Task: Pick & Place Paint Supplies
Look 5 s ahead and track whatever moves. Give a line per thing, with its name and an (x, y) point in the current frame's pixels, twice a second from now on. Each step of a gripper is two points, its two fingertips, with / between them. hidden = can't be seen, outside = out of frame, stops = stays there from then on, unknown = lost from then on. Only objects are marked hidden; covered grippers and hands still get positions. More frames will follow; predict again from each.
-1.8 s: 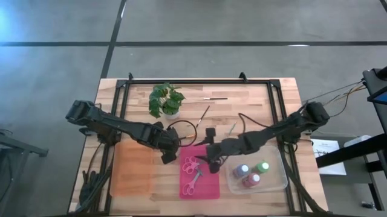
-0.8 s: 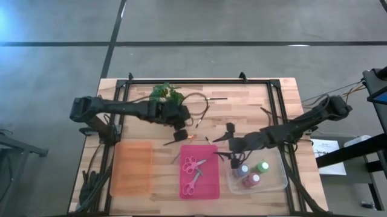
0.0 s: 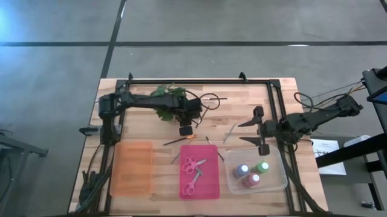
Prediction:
black paintbrush with orange bristles: (180, 140) (180, 140) (180, 140) (180, 140) (180, 140) (180, 140) (180, 140) (179, 140) (179, 138) (179, 136) (156, 144)
robot's left gripper: (188, 120)/(188, 122) (188, 126)/(188, 129) (189, 130)/(189, 133) (187, 130)/(187, 133) (193, 137)/(193, 140) (192, 135)/(192, 138) (194, 135)/(194, 138) (194, 133)/(194, 136) (193, 135)/(193, 137) (194, 134)/(194, 135) (170, 133)/(170, 133)
robot's right gripper: (239, 138)/(238, 127) (240, 142)/(238, 131) (245, 144)/(242, 133) (254, 142)/(250, 132) (256, 128)/(250, 123) (260, 124)/(253, 118) (261, 123)/(254, 117) stops

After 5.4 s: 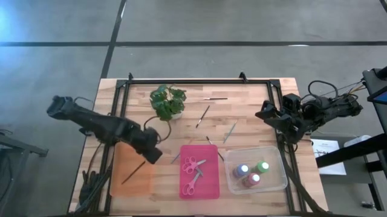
black paintbrush with orange bristles: (135, 172) (130, 174) (126, 175) (125, 175) (125, 175) (125, 175) (125, 175) (125, 175) (125, 175) (125, 175) hidden
thin black paintbrush: (203, 117) (203, 117) (203, 117) (203, 117) (203, 117) (203, 117) (203, 117) (202, 116) (218, 121) (193, 132) (141, 164)
robot's left gripper: (153, 154)/(153, 154) (150, 157)/(153, 159) (173, 132)/(176, 135) (194, 127)/(197, 129) (191, 126)/(196, 127) (195, 127)/(199, 128) (195, 126)/(199, 127) (195, 126)/(197, 127) (209, 131)/(209, 131) (179, 140)/(179, 140) (135, 175)/(135, 175)
robot's right gripper: (264, 120)/(256, 115) (264, 117)/(256, 112) (263, 116)/(255, 111) (264, 119)/(256, 113) (266, 121)/(257, 115) (267, 124)/(258, 117) (269, 125)/(259, 118) (270, 125)/(260, 119) (271, 127)/(261, 120) (274, 129)/(263, 122) (277, 127)/(266, 121)

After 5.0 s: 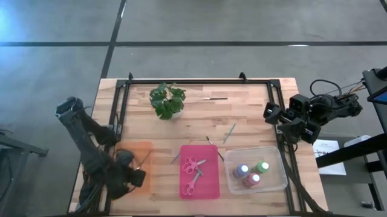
thin black paintbrush: (141, 164) (142, 166) (142, 169) (146, 171) (145, 172) (142, 172) stops
blue-gray paintbrush: (181, 152) (181, 152) (181, 152) (181, 152) (181, 152) (181, 152) (181, 152) (181, 152) (181, 152) (183, 153) (178, 145)
robot's left gripper: (135, 175)/(135, 175) (134, 181)/(134, 181) (134, 181)/(134, 181) (131, 182)/(137, 183) (159, 161)/(163, 163) (182, 126)/(185, 127) (188, 136)/(192, 138) (186, 141)/(190, 142) (186, 145)/(189, 147) (186, 144)/(186, 145) (181, 138)/(181, 138)

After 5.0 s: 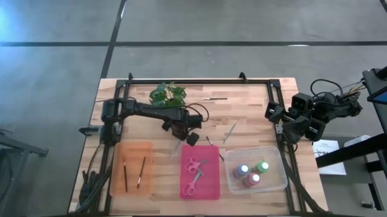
blue-gray paintbrush: (178, 145) (182, 149) (183, 150) (183, 150) (183, 150) (183, 151) (183, 150) (181, 145) (158, 154) (137, 165) (142, 168)
robot's left gripper: (181, 138)/(181, 138) (178, 134)/(178, 134) (189, 134)/(191, 135) (192, 135)/(194, 136) (192, 134)/(194, 135) (190, 135)/(192, 136) (190, 135)/(190, 135) (192, 133)/(192, 133) (170, 132)/(170, 132) (145, 148)/(145, 148) (142, 152)/(144, 154)
robot's right gripper: (282, 126)/(269, 120) (281, 127)/(269, 120) (282, 128)/(269, 121) (281, 128)/(269, 121) (280, 128)/(268, 122) (280, 129)/(268, 122) (280, 129)/(268, 123) (280, 129)/(268, 123) (280, 129)/(268, 122) (276, 122)/(265, 116) (272, 118)/(263, 111)

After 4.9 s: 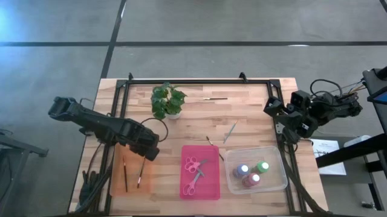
robot's left gripper: (143, 153)/(144, 154) (153, 146)/(156, 149) (189, 106)/(190, 109) (186, 67)/(187, 70) (173, 68)/(175, 72) (159, 76)/(161, 79) (156, 83)/(158, 86) (163, 89)/(165, 92) (160, 88)/(161, 91) stops
robot's right gripper: (273, 117)/(264, 111) (265, 118)/(256, 112) (265, 118)/(257, 111) (258, 112)/(252, 105) (233, 94)/(233, 88) (209, 93)/(209, 87) (205, 98)/(205, 91) (204, 102)/(204, 96) (203, 102)/(203, 95) (204, 102)/(204, 96) (207, 107)/(207, 101)

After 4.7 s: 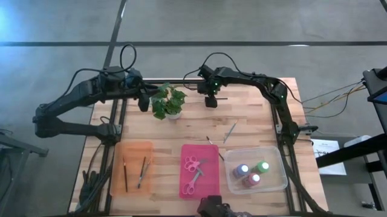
thin black paintbrush: (215, 99) (215, 99) (215, 99) (215, 99) (215, 99) (215, 99) (215, 99) (216, 100) (217, 103) (210, 98) (204, 92)
robot's left gripper: (158, 88)/(160, 91) (158, 88)/(160, 91) (158, 88)/(160, 91) (158, 88)/(160, 91) (158, 89)/(160, 92) (158, 89)/(160, 92) (158, 89)/(160, 92) (158, 90)/(160, 93) (159, 90)/(161, 93) (160, 94)/(161, 97) (183, 93)/(184, 97)
robot's right gripper: (204, 102)/(204, 95) (208, 108)/(207, 101) (207, 110)/(207, 104) (205, 106)/(205, 100) (204, 103)/(204, 97) (204, 103)/(204, 97) (205, 105)/(204, 99) (205, 105)/(205, 101) (207, 106)/(207, 106) (198, 93)/(198, 93) (192, 79)/(192, 79)

